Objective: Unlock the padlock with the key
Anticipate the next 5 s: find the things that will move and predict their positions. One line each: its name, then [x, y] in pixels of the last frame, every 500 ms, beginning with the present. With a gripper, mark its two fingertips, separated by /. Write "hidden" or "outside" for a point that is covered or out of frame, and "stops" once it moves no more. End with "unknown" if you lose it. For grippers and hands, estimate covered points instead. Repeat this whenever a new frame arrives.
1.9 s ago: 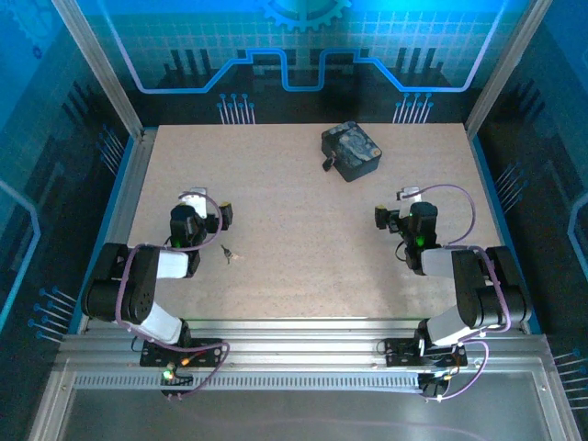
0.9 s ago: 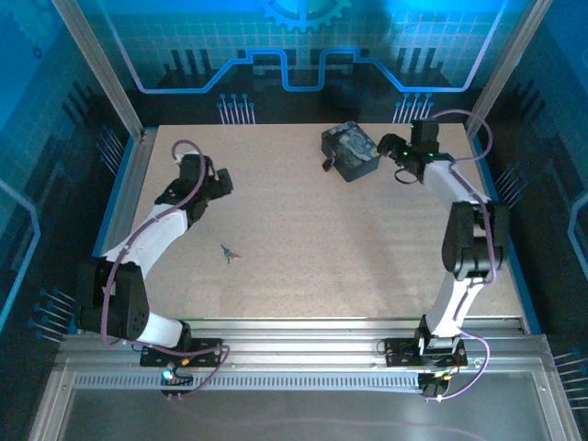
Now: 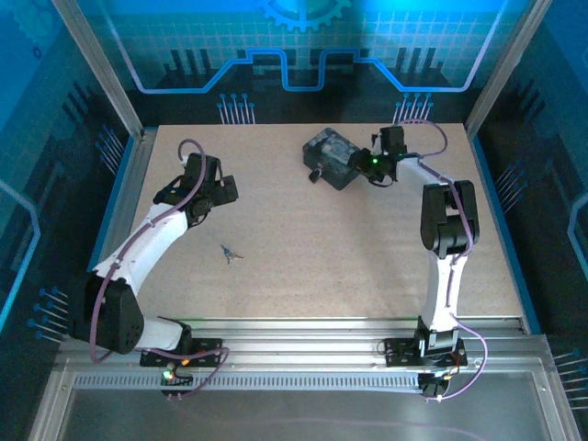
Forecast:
blue painted tin box: [333, 159] [297, 204] stops
small metal padlock: [315, 174] [298, 231] [298, 232] [299, 232] [299, 232] [299, 232] [299, 232] [299, 232] hidden hidden hidden
small keys on a ring: [230, 254] [230, 254] [230, 254] [230, 254] [236, 252] [238, 250] [238, 250] [238, 251] [241, 240] [248, 235] [256, 233]
robot's left gripper: [193, 195]/[226, 187] [211, 193]/[243, 185] [216, 234]/[233, 228] [221, 252]/[229, 248] [226, 246]/[226, 246] [227, 229]/[229, 228] [225, 246]/[238, 239] [230, 244]/[230, 244] [237, 236]/[237, 236] [252, 234]/[253, 234] [257, 231]/[257, 231]
robot's right gripper: [349, 165]/[357, 170] [326, 194]/[340, 197] [324, 206]/[340, 208] [324, 210]/[340, 211] [320, 215]/[337, 216] [294, 230]/[309, 226] [290, 231]/[305, 226] [290, 231]/[305, 227] [269, 243]/[280, 235] [257, 241]/[265, 233] [258, 235]/[260, 233]

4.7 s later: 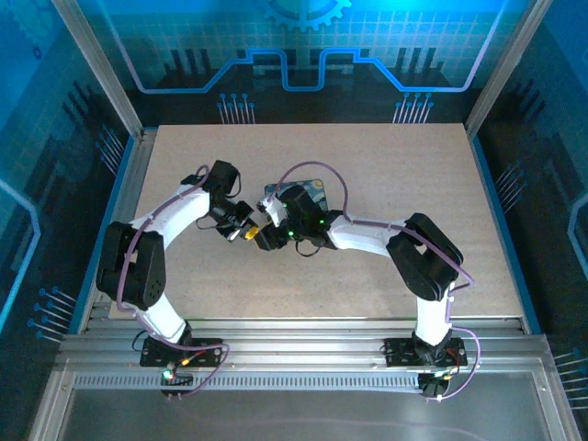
small keys on a ring: [251, 235] [259, 232] [267, 229] [273, 224] [273, 219] [277, 219] [278, 221] [279, 222] [279, 222] [278, 222] [287, 223]
robot's left gripper: [255, 234]/[255, 234] [256, 231]/[257, 231] [252, 226]/[259, 217] [263, 214]/[269, 210] [272, 213]/[275, 210] [274, 214]/[276, 213] [275, 215]/[275, 215] [274, 217]/[274, 217] [273, 217]/[273, 217] [273, 215]/[274, 215] [263, 219]/[272, 211]
robot's right gripper: [256, 239]/[263, 232] [260, 234]/[260, 234] [275, 230]/[275, 230] [275, 223]/[275, 223] [275, 220]/[275, 220] [278, 218]/[278, 218] [280, 220]/[281, 221] [288, 215]/[290, 216] [281, 219]/[282, 220] [279, 221]/[279, 221] [289, 223]/[289, 223]

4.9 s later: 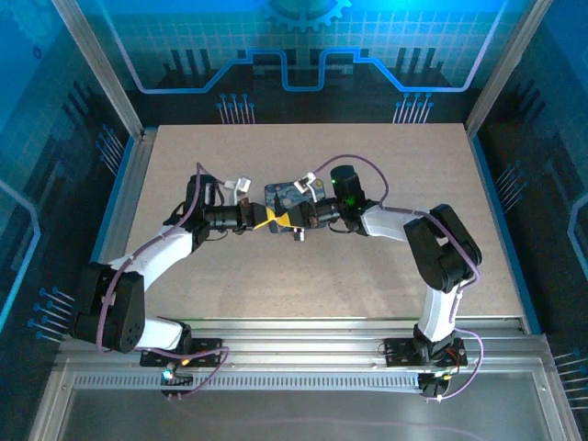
small metal padlock: [299, 232] hidden hidden hidden hidden [292, 218] stops
small keys on a ring: [278, 222] [311, 225] [343, 228] [341, 236] [334, 244] [328, 246] [320, 237] [312, 227] stops
robot's left gripper: [273, 216]/[273, 215] [263, 221]/[280, 214] [283, 238]/[305, 234] [290, 233]/[305, 230] [292, 233]/[300, 232] [294, 219]/[300, 213] [299, 222]/[305, 215] [298, 220]/[303, 212] stops
robot's right gripper: [281, 222]/[281, 222] [319, 219]/[319, 219] [348, 223]/[348, 223] [350, 233]/[350, 233] [349, 235]/[349, 235] [328, 246]/[328, 246] [317, 227]/[317, 227] [314, 226]/[314, 226] stops

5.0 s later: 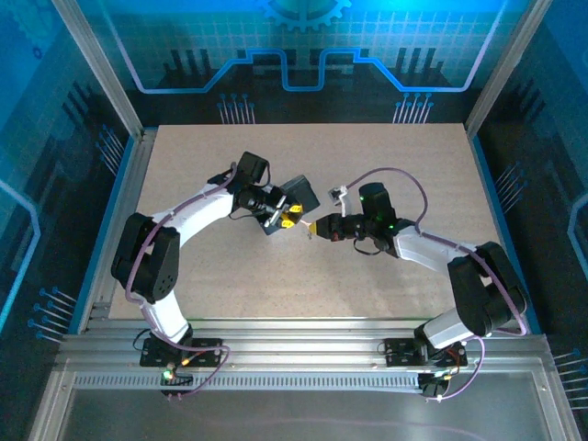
blue painted tin box: [286, 205] [286, 205] [285, 204] [284, 203] [283, 202] [279, 204] [279, 210] [281, 215] [279, 215] [276, 213] [270, 210]
small keys on a ring: [308, 227] [307, 227] [306, 224] [303, 223] [300, 221] [296, 220] [298, 224] [298, 229] [296, 228] [294, 225] [292, 223]
robot's right gripper: [312, 228]/[312, 228] [311, 228]/[311, 228] [310, 226]/[310, 226] [307, 223]/[307, 223] [302, 223]/[302, 223] [296, 219]/[299, 219] [319, 216]/[326, 211] [311, 231]/[316, 221] [299, 229]/[303, 219] [298, 225]/[299, 223] [294, 224]/[295, 224]

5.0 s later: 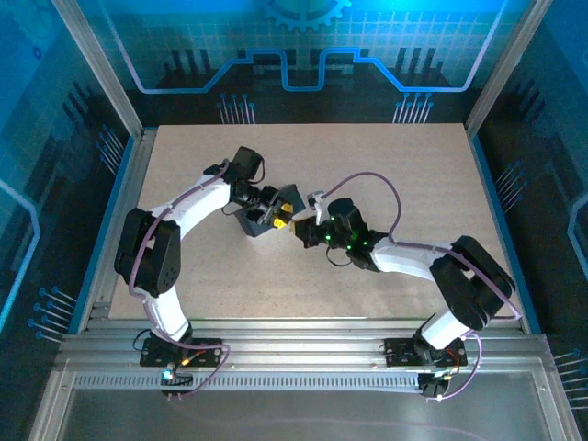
robot's right gripper: [294, 224]/[294, 224] [298, 224]/[298, 226] [308, 211]/[314, 211] [300, 229]/[304, 222] [297, 220]/[299, 214] [303, 221]/[306, 213] [299, 221]/[299, 220] [295, 219]/[295, 219] [302, 226]/[304, 221] [296, 227]/[298, 220] [291, 225]/[292, 221]

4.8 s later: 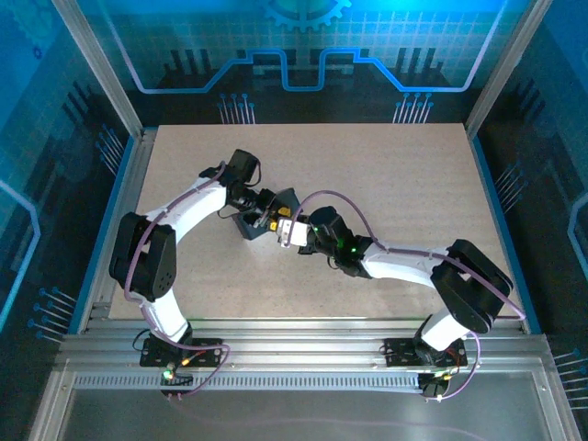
robot's left gripper: [283, 226]/[288, 218] [281, 224]/[286, 216] [280, 224]/[285, 216] [282, 218]/[286, 210] [281, 221]/[285, 213] [279, 218]/[284, 210] [279, 220]/[283, 212] [278, 222]/[283, 214] [278, 223]/[282, 215] [277, 222]/[282, 214] [274, 219]/[278, 211]
robot's right gripper: [291, 226]/[293, 220] [291, 223]/[291, 221] [289, 226]/[289, 225] [289, 223]/[291, 222] [303, 223]/[308, 217] [288, 228]/[291, 220] [292, 223]/[295, 214] [288, 223]/[291, 214] [287, 227]/[289, 219] [285, 221]/[286, 218] [282, 219]/[283, 218]

